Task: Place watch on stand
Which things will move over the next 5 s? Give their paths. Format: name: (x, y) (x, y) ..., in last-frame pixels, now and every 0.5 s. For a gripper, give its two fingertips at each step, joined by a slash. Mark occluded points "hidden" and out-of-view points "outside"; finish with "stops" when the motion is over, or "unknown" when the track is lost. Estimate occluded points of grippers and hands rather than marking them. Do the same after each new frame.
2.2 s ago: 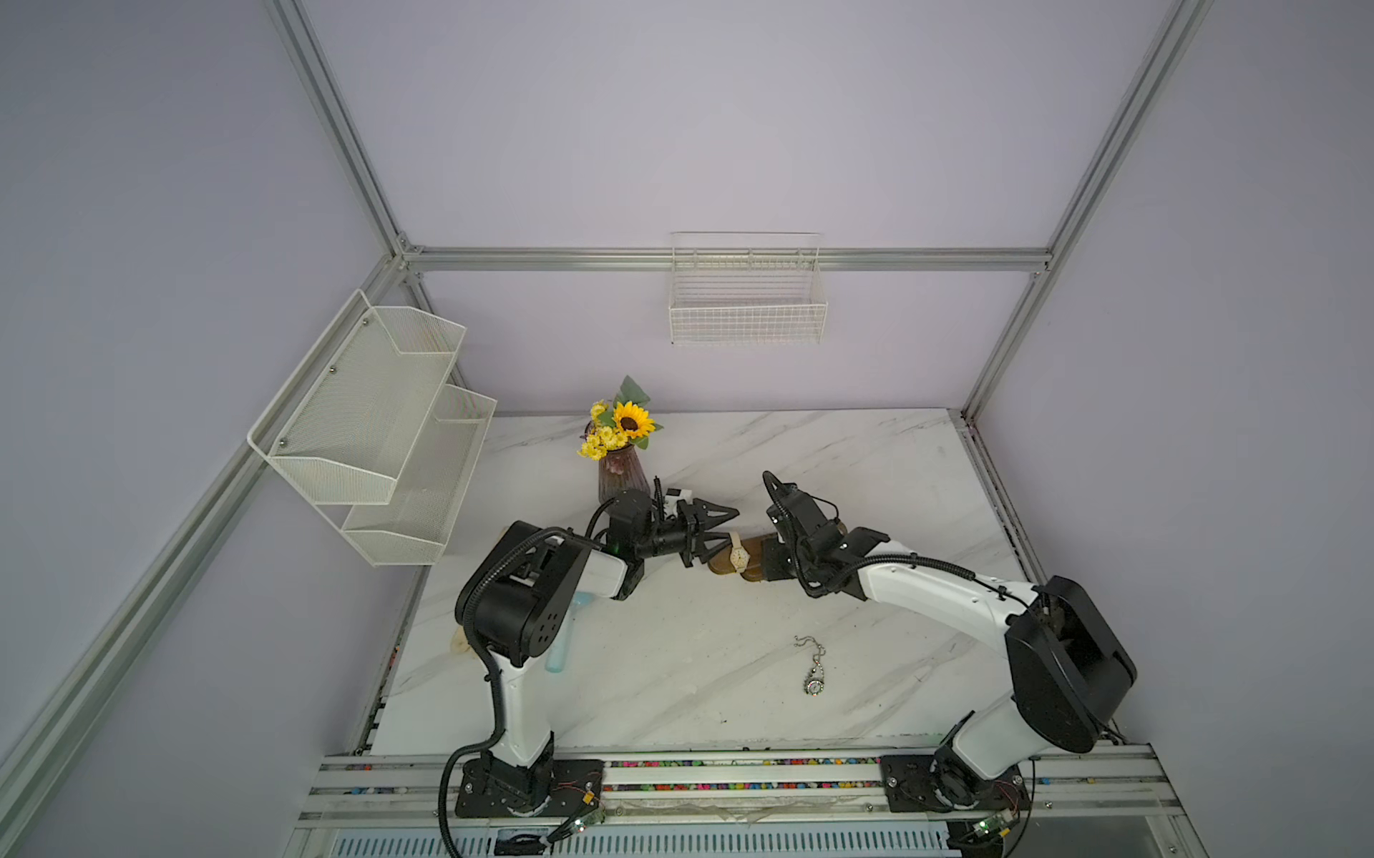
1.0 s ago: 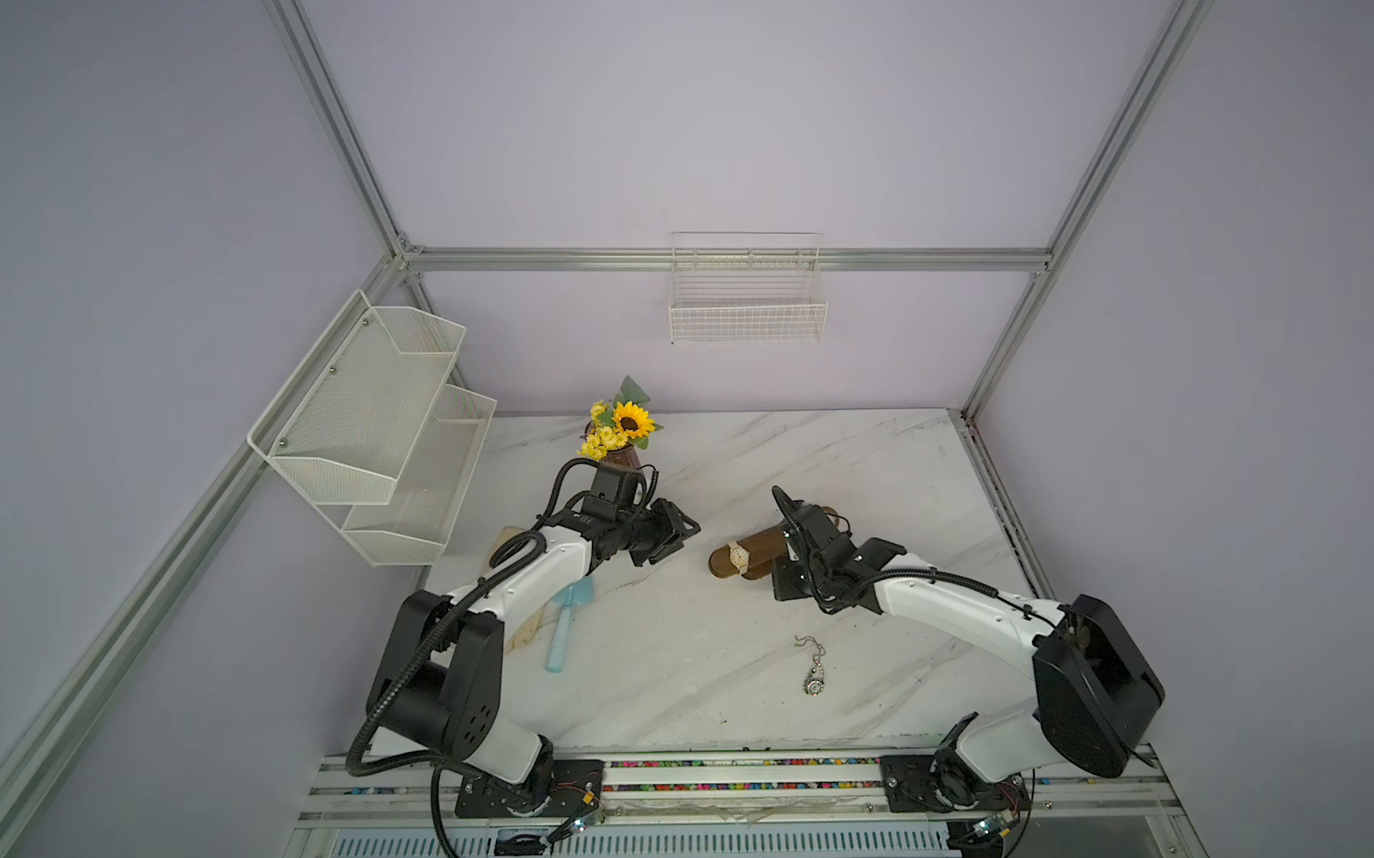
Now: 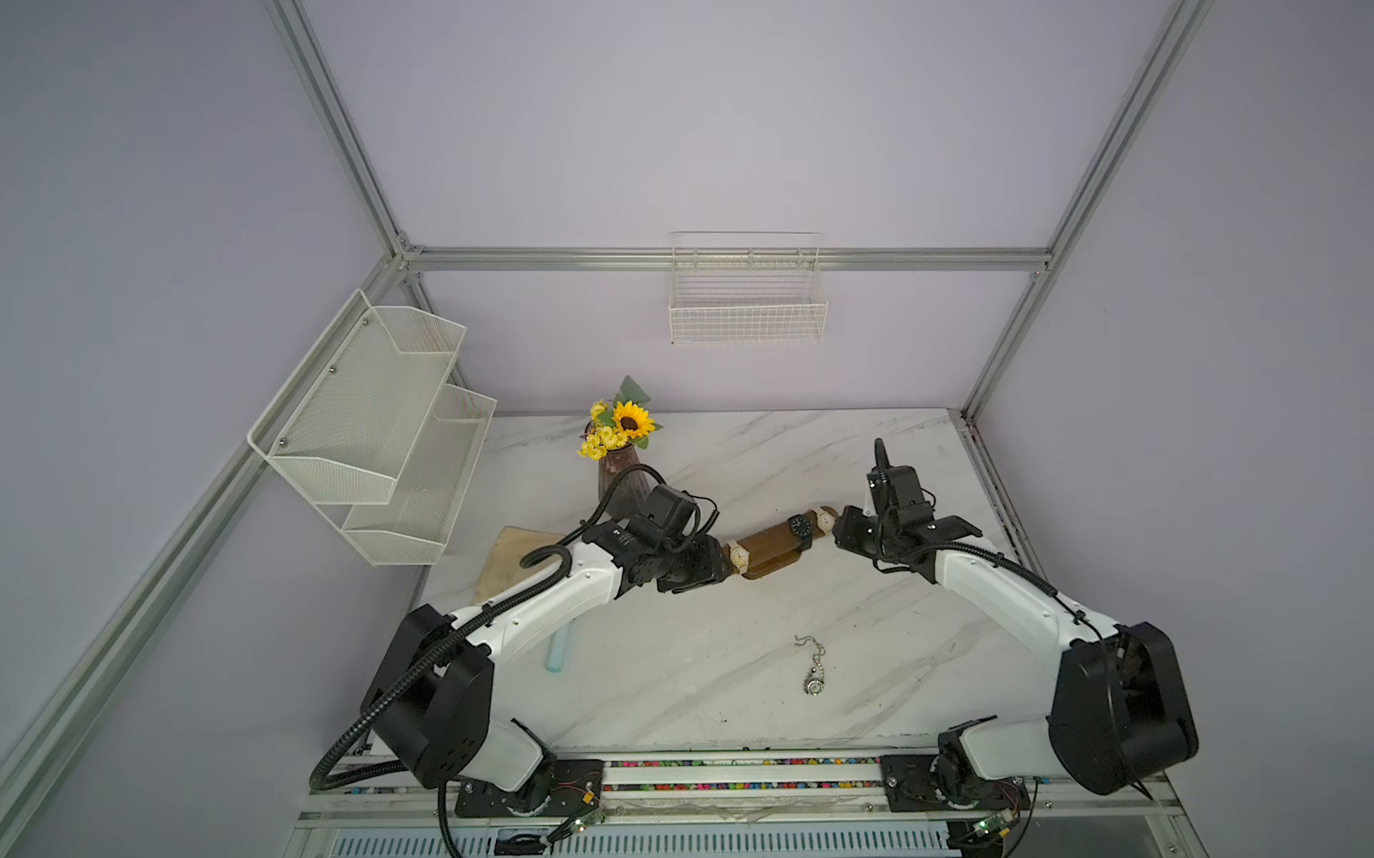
robot's left gripper: (709, 576)/(732, 569) (739, 557)/(757, 550) (734, 560)/(751, 553) (728, 568)/(745, 561) (734, 562)/(750, 555) (743, 553)/(758, 547) (747, 543)/(763, 537) (722, 540)/(737, 534) (687, 518)/(708, 513) (680, 525)/(700, 519) (679, 531)/(700, 524)
robot's right gripper: (835, 528)/(849, 533) (845, 492)/(847, 493) (834, 487)/(836, 488) (822, 490)/(824, 490) (820, 494)/(821, 494) (817, 495)/(818, 495) (816, 495)/(818, 496) (831, 497)/(832, 498) (811, 563)/(825, 564) (813, 661)/(826, 663) (822, 666)/(835, 672)

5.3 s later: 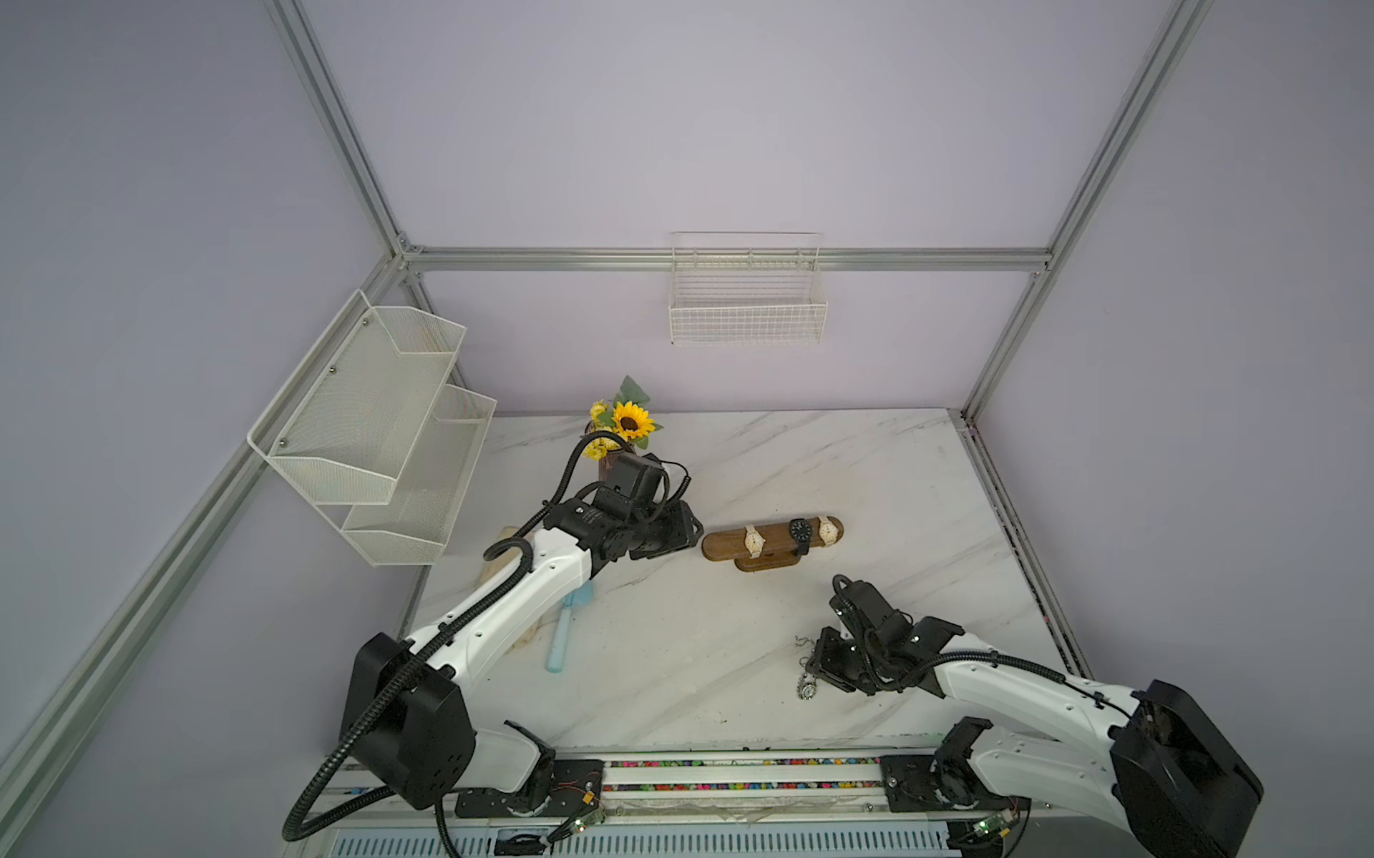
silver chain watch: (807, 669) (805, 671) (815, 685) (818, 690) (818, 691) (811, 683) (778, 646) (745, 609) (700, 579) (683, 575) (676, 558)
robot's left gripper: (682, 536)/(702, 529) (685, 543)/(705, 537) (686, 543)/(706, 537) (688, 546)/(708, 540) (687, 545)/(707, 539) (688, 548)/(707, 542) (689, 549)/(708, 542) (681, 524)/(703, 519) (666, 539)/(683, 539) (676, 555)/(696, 553) (675, 561)/(692, 560)
robot's right gripper: (808, 667)/(816, 671) (807, 670)/(813, 674) (808, 653)/(810, 653) (810, 675)/(827, 674) (791, 671)/(807, 668) (794, 675)/(808, 672) (793, 671)/(797, 670) (732, 593)/(735, 593) (692, 561)/(694, 562) (672, 550)/(673, 551) (673, 542)/(674, 543)

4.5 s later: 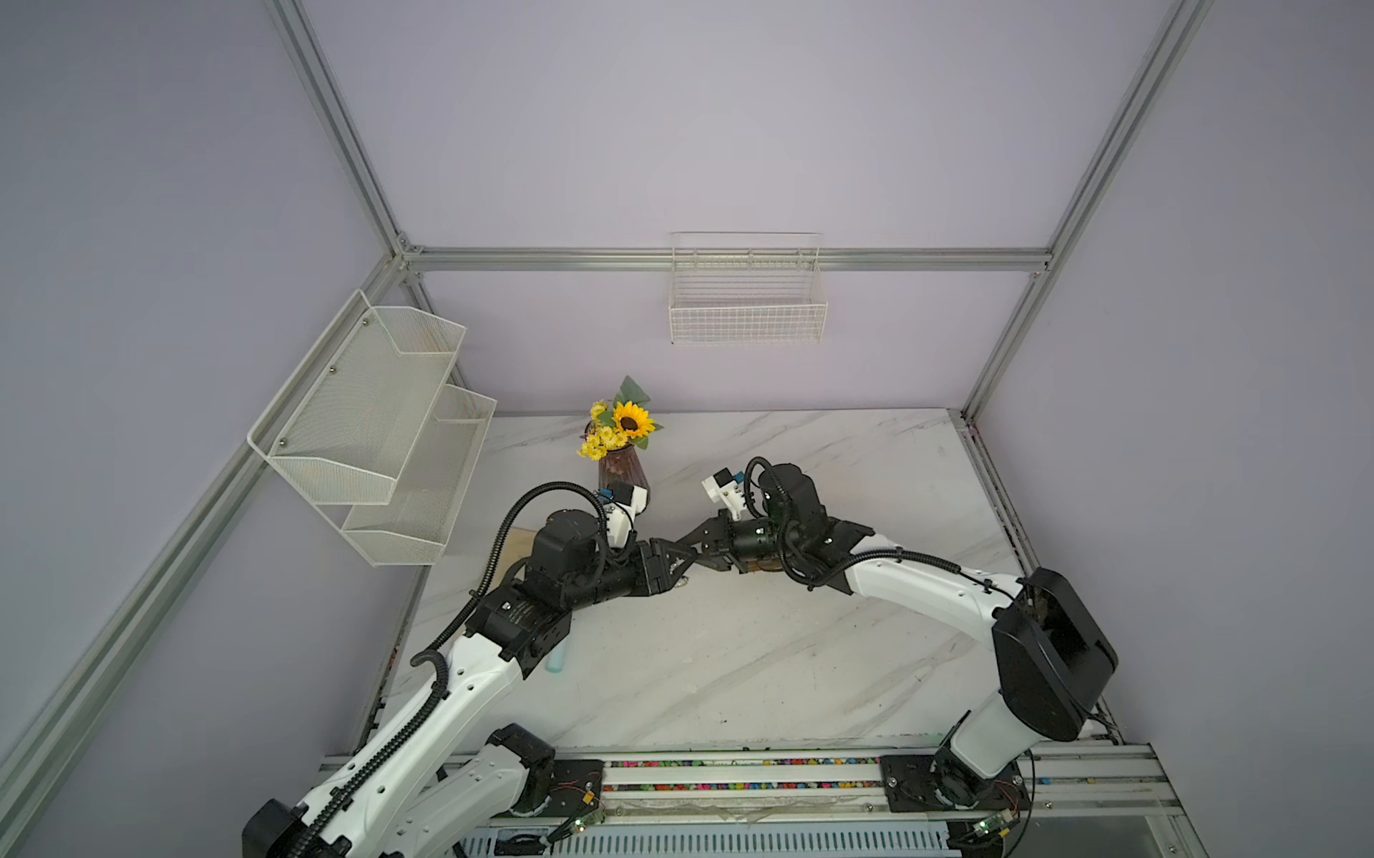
robot's left gripper: (676, 555)/(696, 553) (675, 561)/(692, 560) (673, 561)/(685, 560) (674, 558)/(685, 557) (678, 557)/(683, 556) (682, 551)/(686, 550) (677, 548)/(684, 545) (647, 574)/(662, 562) (605, 565)/(618, 551) stops
robot's right gripper: (672, 550)/(673, 551) (673, 542)/(674, 543) (671, 536)/(672, 538) (670, 538)/(671, 539) (671, 538)/(673, 541) (713, 524)/(721, 535) (725, 556)/(735, 558) (699, 603)/(712, 597) (669, 592)/(683, 583) (668, 592)/(677, 586) (659, 588)/(662, 587)

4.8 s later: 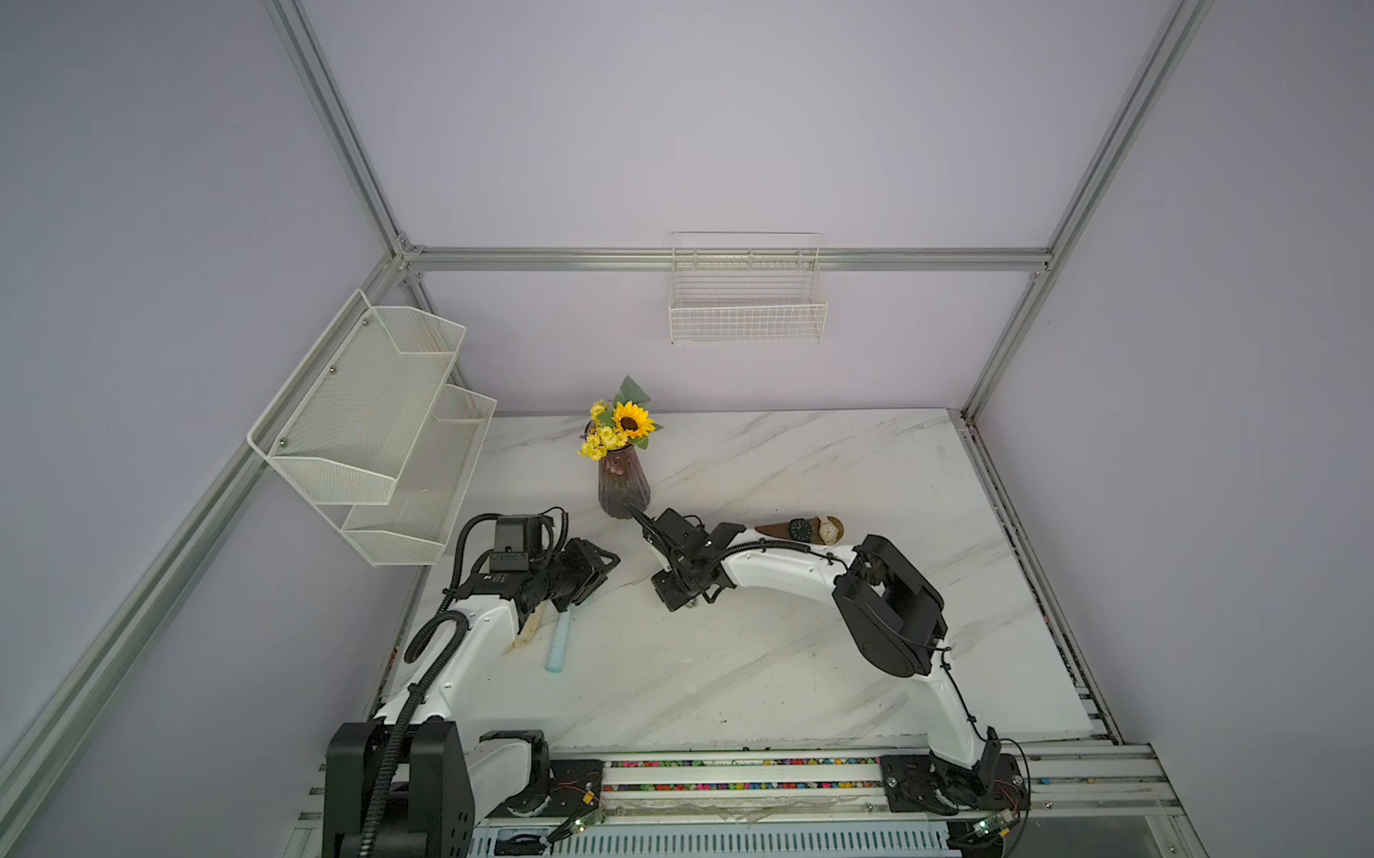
silver chain watch: (685, 601) (666, 541) (662, 531) (659, 524) (659, 524) (659, 525) (659, 528) (662, 529) (659, 537) (653, 549) (646, 549)
robot's left gripper: (606, 574)/(618, 559) (610, 559)/(625, 542) (644, 547)/(657, 539) (648, 543)/(662, 535) (650, 526)/(667, 522) (657, 515)/(664, 514) (658, 517)/(662, 516) (661, 518)/(663, 517) (668, 519)/(668, 519) (685, 518)/(686, 517) (625, 533)/(632, 529)
robot's right gripper: (668, 591)/(670, 589) (661, 531)/(664, 531) (652, 516)/(654, 517) (649, 507)/(650, 509) (644, 504)/(645, 505) (645, 501)/(646, 503) (647, 502)/(648, 504) (648, 503)/(650, 506) (671, 503)/(679, 517) (740, 485)/(752, 495) (671, 548)/(686, 545)

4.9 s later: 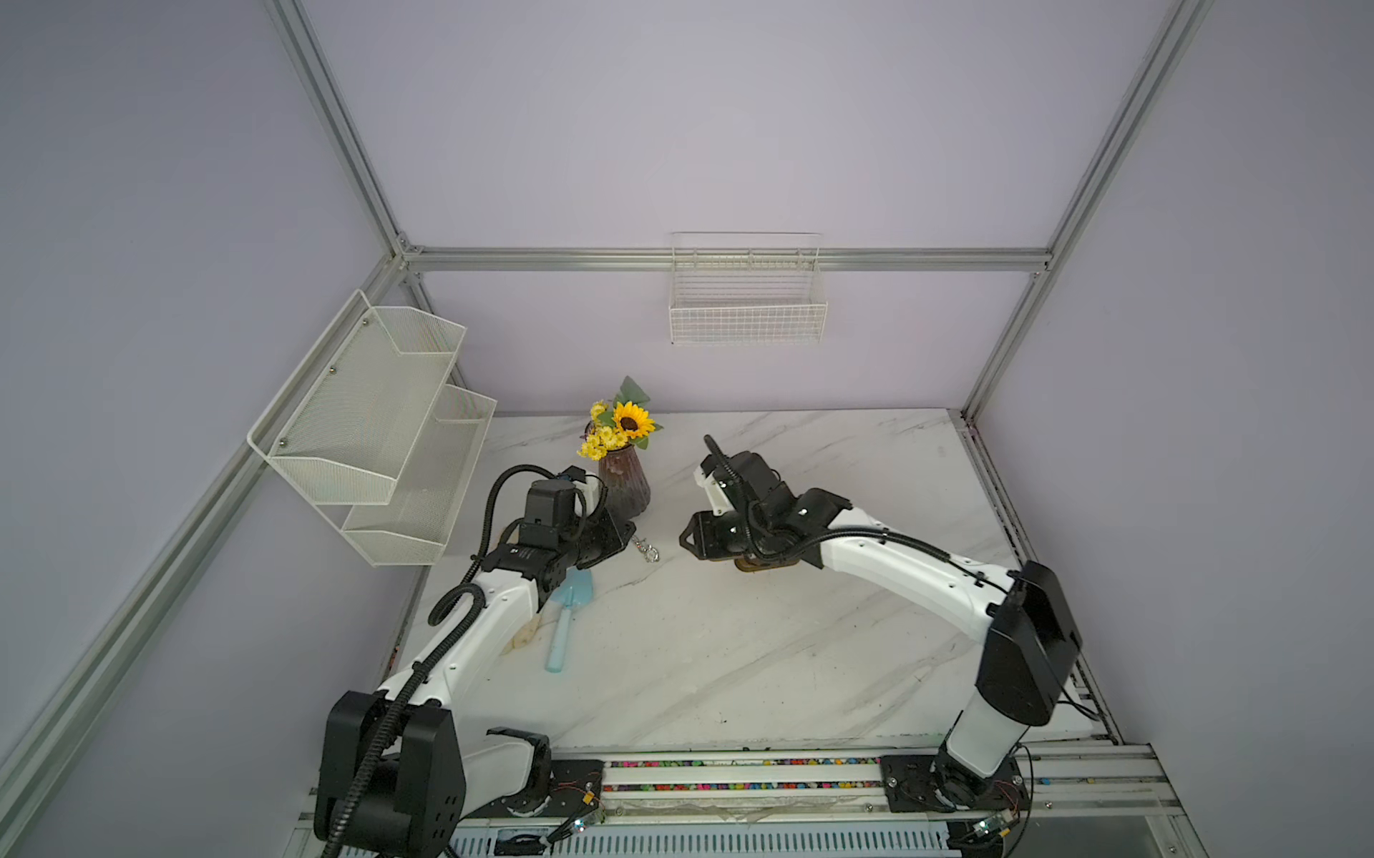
silver chain watch: (646, 549) (646, 549) hidden hidden (678, 646) (677, 661) (678, 659) (678, 659) (675, 654) (673, 642) (673, 640)
robot's left gripper: (634, 527)/(635, 527) (587, 538)/(607, 524) (587, 544)/(606, 530) (589, 546)/(606, 532) (591, 551)/(605, 538) (610, 562)/(617, 555) (674, 614)/(701, 605) (665, 625)/(666, 625) (641, 607)/(642, 607) (655, 612)/(671, 601) (665, 609)/(679, 598)
robot's right gripper: (683, 538)/(697, 537) (649, 551)/(664, 547) (637, 555)/(653, 549) (639, 572)/(647, 568) (666, 634)/(673, 627) (696, 667)/(703, 658) (741, 653)/(748, 651) (691, 693)/(694, 692) (690, 669)/(691, 669) (695, 636)/(701, 634) (676, 637)/(693, 635)

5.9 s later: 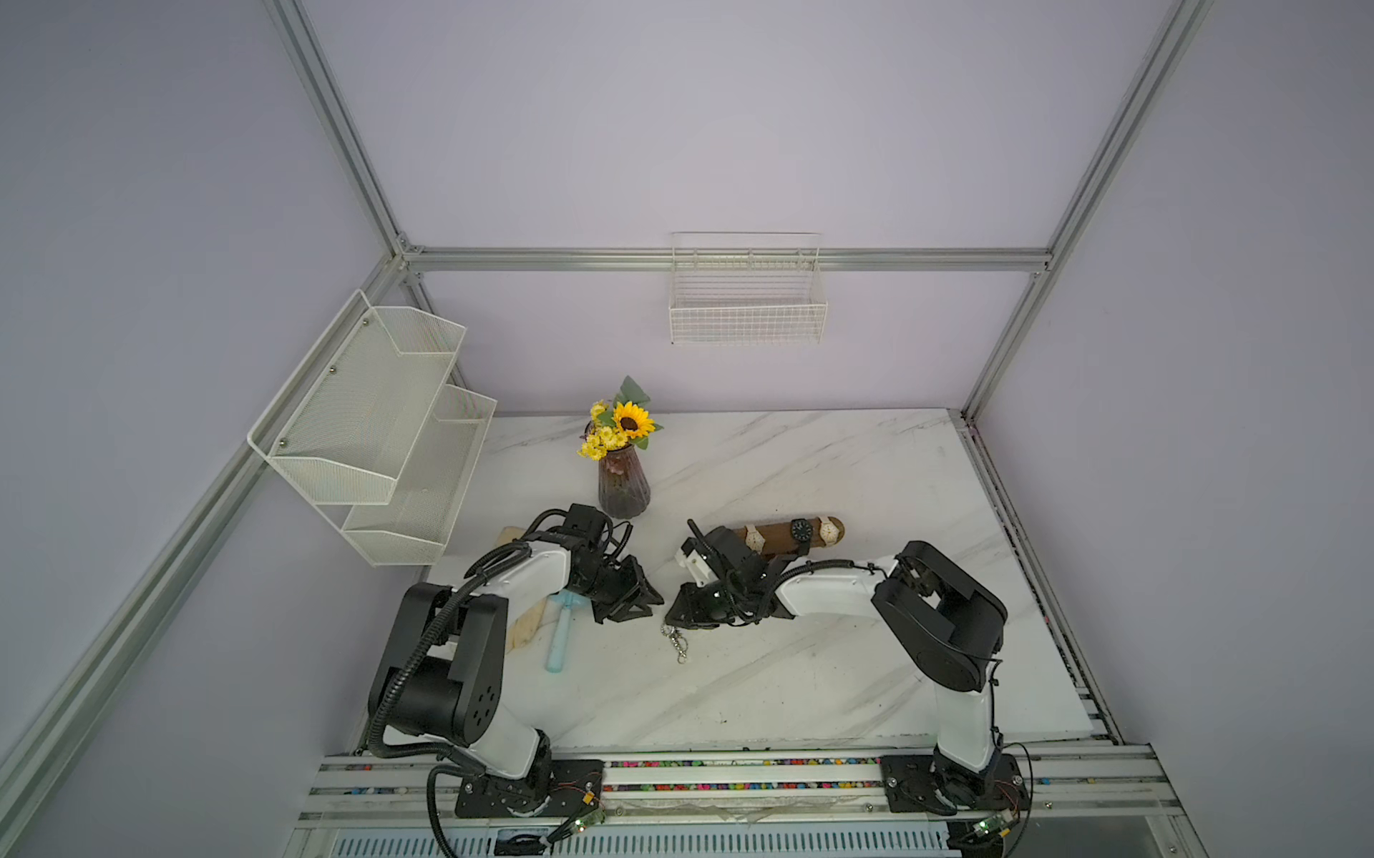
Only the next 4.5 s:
silver chain watch: (676, 641) (676, 641) (676, 641) (674, 645) (672, 646) (657, 611) (661, 599) (675, 550) (670, 554) (664, 557)
robot's left gripper: (653, 611)/(663, 602) (650, 616)/(660, 606) (647, 618)/(657, 608) (644, 619)/(654, 609) (643, 600)/(648, 593) (652, 580)/(652, 579) (649, 573)/(655, 554) (642, 563)/(646, 545) (648, 536)/(648, 516) (665, 535)/(664, 517)
robot's right gripper: (666, 620)/(674, 620) (662, 621)/(671, 619) (672, 644)/(681, 641) (663, 645)/(669, 642) (665, 643)/(668, 642) (646, 591)/(648, 591) (650, 581)/(652, 581) (666, 535)/(668, 534) (659, 533)/(661, 532) (654, 534)/(656, 533)

